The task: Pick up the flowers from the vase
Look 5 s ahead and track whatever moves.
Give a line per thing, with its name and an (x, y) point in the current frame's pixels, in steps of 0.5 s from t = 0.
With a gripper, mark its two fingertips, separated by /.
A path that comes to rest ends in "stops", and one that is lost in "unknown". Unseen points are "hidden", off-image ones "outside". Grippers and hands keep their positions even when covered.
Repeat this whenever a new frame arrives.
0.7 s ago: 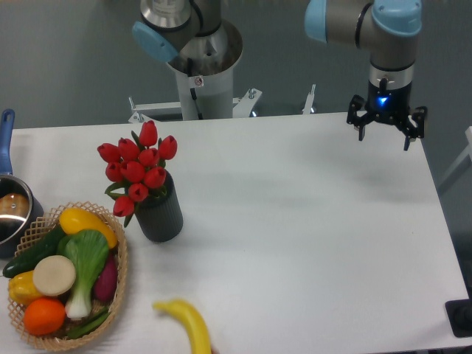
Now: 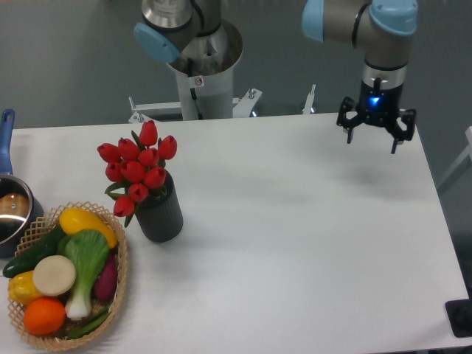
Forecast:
red tulip bouquet: (138, 169) (138, 169) (138, 169) (138, 169) (138, 169) (134, 167) (128, 167) (125, 163) (126, 148) (131, 138) (147, 136)
gripper: (395, 148)/(354, 139) (355, 153)/(315, 143) (314, 160)/(273, 146) (249, 178)/(214, 155) (197, 183)/(166, 153) (161, 188)/(136, 155) (139, 189)/(125, 168) (136, 181)/(136, 181) (133, 160)/(133, 160) (140, 152)/(140, 152) (143, 143)/(143, 143)

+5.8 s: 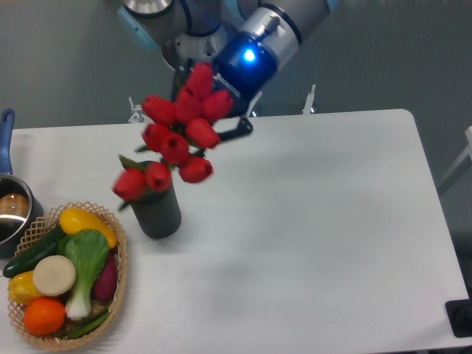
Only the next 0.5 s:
red tulip bouquet: (178, 136) (263, 203)
gripper: (173, 146)/(173, 146) (267, 211)/(267, 211)

